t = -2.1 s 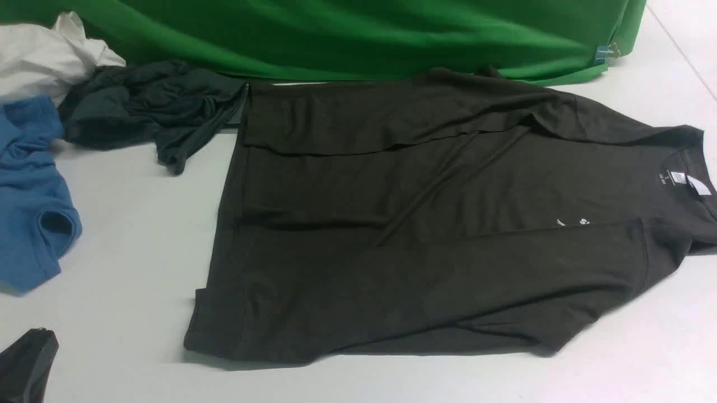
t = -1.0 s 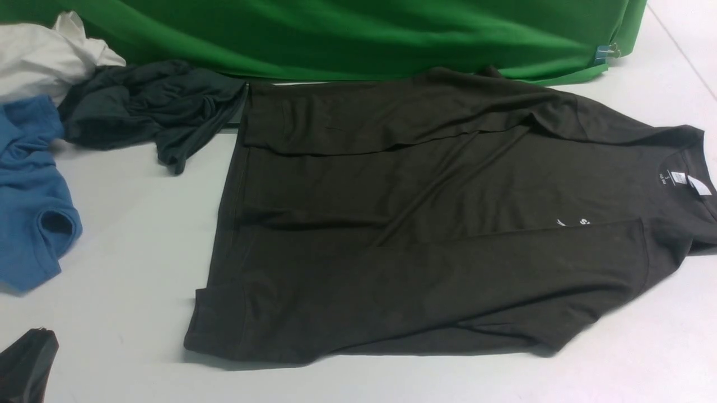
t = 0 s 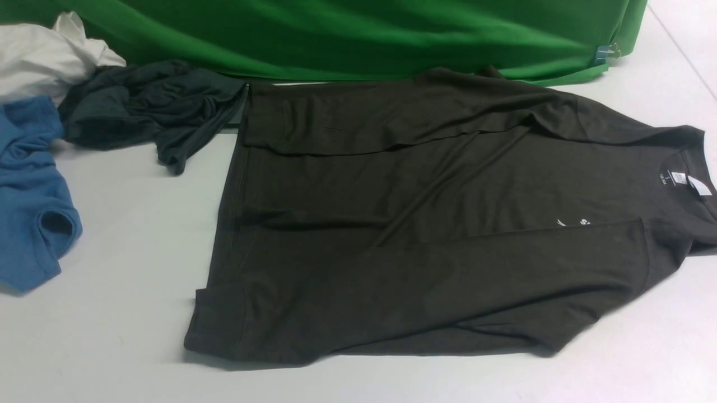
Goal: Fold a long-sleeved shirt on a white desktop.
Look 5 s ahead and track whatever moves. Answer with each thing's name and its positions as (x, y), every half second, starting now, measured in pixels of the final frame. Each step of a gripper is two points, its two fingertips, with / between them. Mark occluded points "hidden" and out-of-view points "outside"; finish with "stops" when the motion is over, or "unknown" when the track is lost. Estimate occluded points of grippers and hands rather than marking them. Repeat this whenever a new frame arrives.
robot's left gripper: outside outside (135, 197)/(141, 196) (232, 254)/(267, 275) (244, 285)/(268, 300) (260, 253)/(263, 254) (279, 146)/(282, 148) (257, 161)/(282, 171) (228, 118)/(276, 102) (250, 135)/(277, 122) (261, 129)/(270, 125)
robot's right gripper: outside outside (641, 178)/(666, 175) (585, 207)/(608, 199) (586, 213)/(610, 205) (585, 208)/(608, 200) (583, 203)/(607, 194) (581, 196)/(605, 187) (546, 76)/(571, 67) (531, 62)/(556, 54) (529, 58)/(554, 50)

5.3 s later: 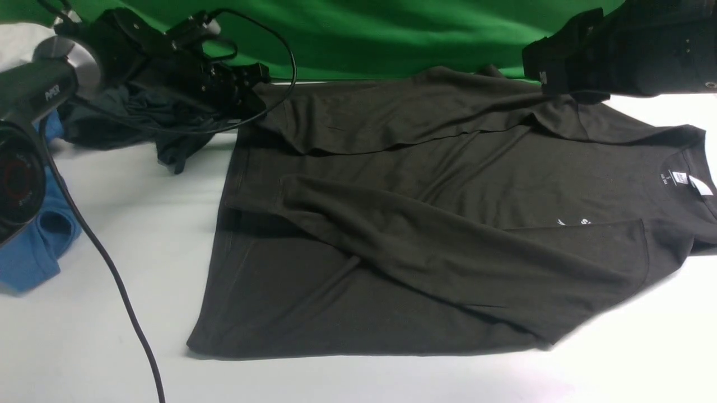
robot's left gripper: (262, 112)/(264, 111) (265, 123)/(266, 122) (248, 95)/(249, 94) (222, 140)/(224, 140) (166, 227)/(203, 222) (171, 369)/(227, 356) (191, 336)/(214, 330) (204, 341)/(205, 341) (204, 341)/(205, 340) (204, 339)/(205, 338) (185, 326)/(187, 325)
robot's right gripper: (527, 63)/(551, 55) (532, 92)/(556, 84) (533, 98)/(557, 90) (534, 101)/(558, 92) (535, 105)/(559, 96) (534, 104)/(558, 94) (545, 178)/(566, 165) (580, 292)/(585, 267) (569, 351)/(569, 315) (545, 340)/(545, 325) (559, 332)/(560, 327)

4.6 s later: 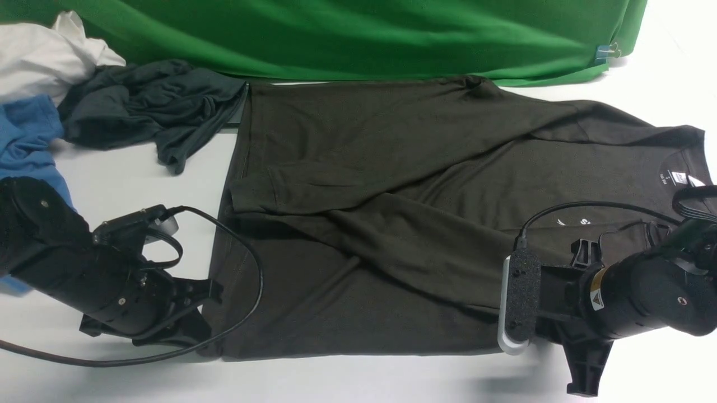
black long-sleeved shirt: (439, 217) (446, 225) (453, 258) (448, 215) (447, 182) (454, 187) (453, 187) (445, 188) (413, 194) (382, 200) (436, 209)
robot's left gripper: (204, 339)/(206, 338) (180, 326)/(182, 325) (162, 380)/(164, 380) (166, 199)/(168, 199) (251, 76)/(253, 76) (206, 88)/(251, 88) (205, 212)/(255, 195) (249, 218)/(281, 199) (189, 235)/(199, 230) (124, 141)/(136, 135) (531, 111)/(545, 111)
robot's right gripper: (545, 336)/(545, 330) (566, 330)/(567, 326) (592, 383)/(593, 378) (581, 216)/(583, 212) (514, 101)/(517, 98) (507, 83)/(553, 55) (543, 91)/(593, 86) (537, 138)/(585, 130) (571, 115)/(588, 112) (593, 66)/(594, 66) (593, 61)/(596, 60)

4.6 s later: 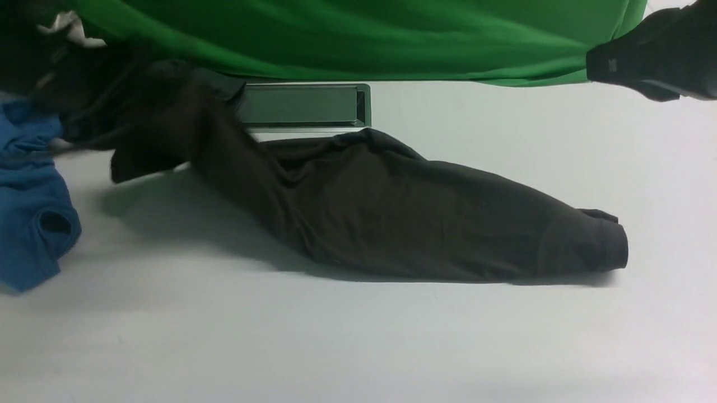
black long-sleeved shirt: (375, 201) (452, 211) (528, 220) (543, 222) (543, 222) (515, 225) (377, 225) (344, 221) stops
robot's left gripper: (163, 99)/(174, 94) (602, 167)/(617, 169) (597, 201)/(658, 224) (387, 174)/(443, 182) (416, 233)/(465, 229) (432, 248)/(439, 248) (265, 242)/(272, 242) (236, 237)/(256, 236) (185, 196)/(239, 190) (110, 185)/(170, 174) (111, 185)/(169, 174)
robot's right gripper: (593, 65)/(595, 65) (593, 63)/(596, 63) (601, 52)/(608, 51) outside (609, 27)/(634, 22) (547, 120)/(568, 115) (524, 133)/(544, 126) (337, 165)/(367, 139) (320, 201)/(345, 173) (325, 208)/(330, 203) (398, 149)/(398, 149)

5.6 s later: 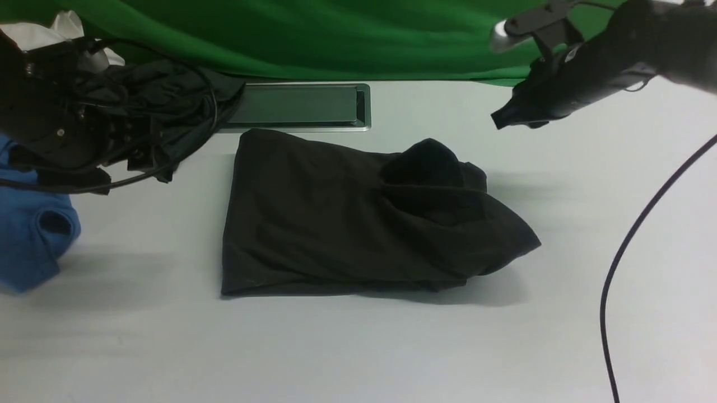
robot's left gripper: (112, 185)/(169, 175) (118, 184)/(172, 173) (118, 183)/(171, 174) (121, 183)/(172, 173) (134, 189)/(183, 179) (258, 144)/(285, 137) (187, 284)/(189, 285) outside outside (49, 349)/(51, 349) (62, 348)/(64, 348)
robot's right gripper: (503, 120)/(508, 118) (368, 176)/(390, 157) (423, 164)/(425, 163) (483, 151)/(485, 150) (504, 100)/(532, 96) outside outside outside outside stops

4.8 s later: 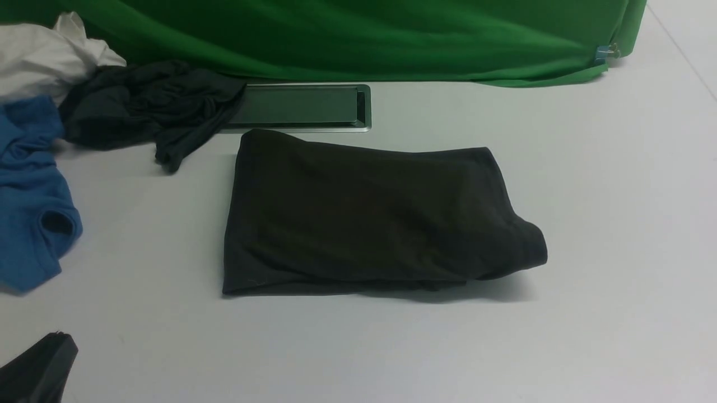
robot's left gripper: (61, 349)/(63, 349) (61, 347)/(64, 347) (61, 347)/(63, 347) (15, 345)/(17, 345) (15, 345)/(17, 345) (15, 345)/(17, 345) (14, 344)/(17, 344) (14, 344)/(17, 344) (23, 344)/(26, 344) (54, 345)/(57, 345) (54, 345)/(57, 345)

